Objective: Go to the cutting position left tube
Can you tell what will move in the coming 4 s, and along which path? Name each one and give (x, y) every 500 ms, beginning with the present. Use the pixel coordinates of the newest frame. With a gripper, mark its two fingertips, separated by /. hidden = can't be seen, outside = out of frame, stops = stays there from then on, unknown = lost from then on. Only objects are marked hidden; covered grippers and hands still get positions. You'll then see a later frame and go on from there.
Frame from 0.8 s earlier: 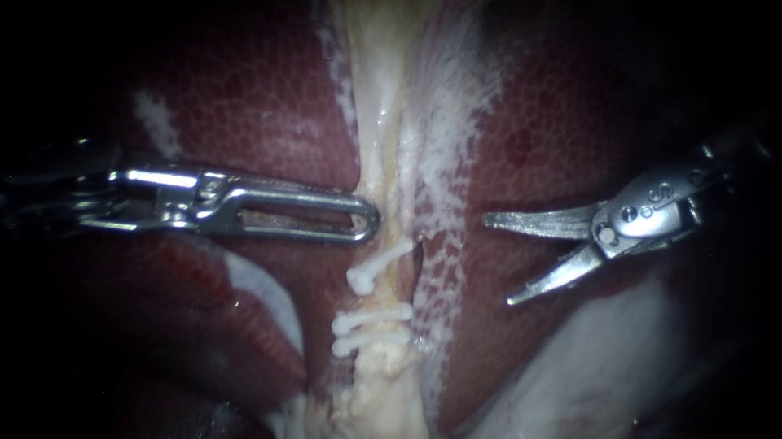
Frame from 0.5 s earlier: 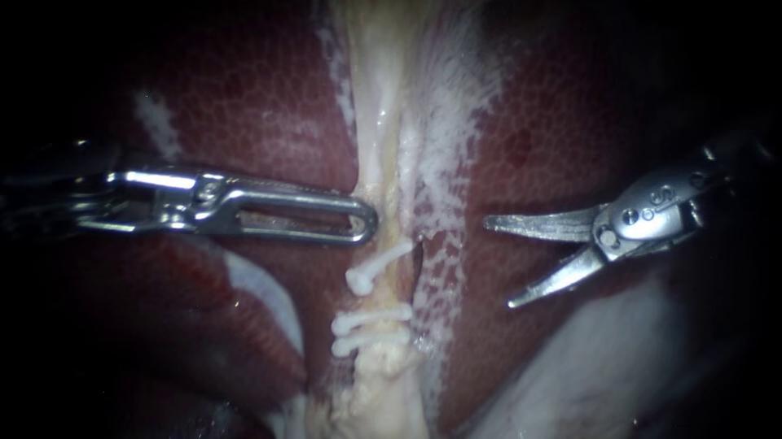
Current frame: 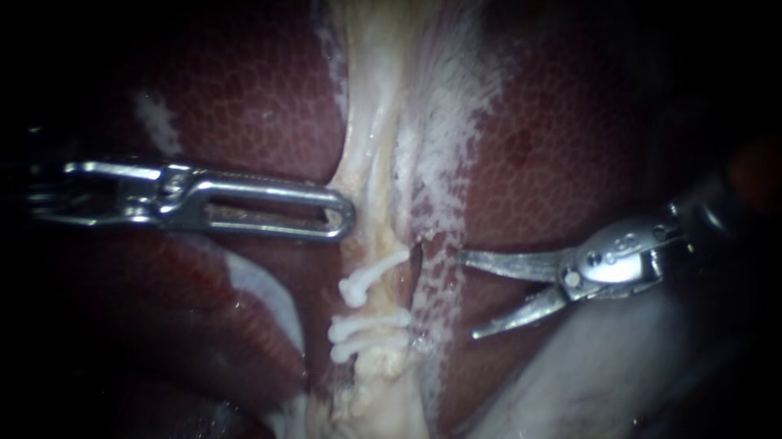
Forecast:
pale duct with white clips: (374, 272) (361, 271) (349, 271) (338, 271) stops
left gripper: (353, 212)/(348, 219) (334, 208)/(329, 215) (316, 204)/(311, 211) (301, 201)/(296, 207) stops
right gripper: (461, 256)/(473, 335) (426, 263)/(434, 338) (391, 271)/(395, 340) (360, 278)/(361, 343) (344, 287)/(343, 354) (331, 293)/(330, 362) (322, 298)/(324, 367) (313, 300)/(318, 367) (305, 296)/(313, 359)

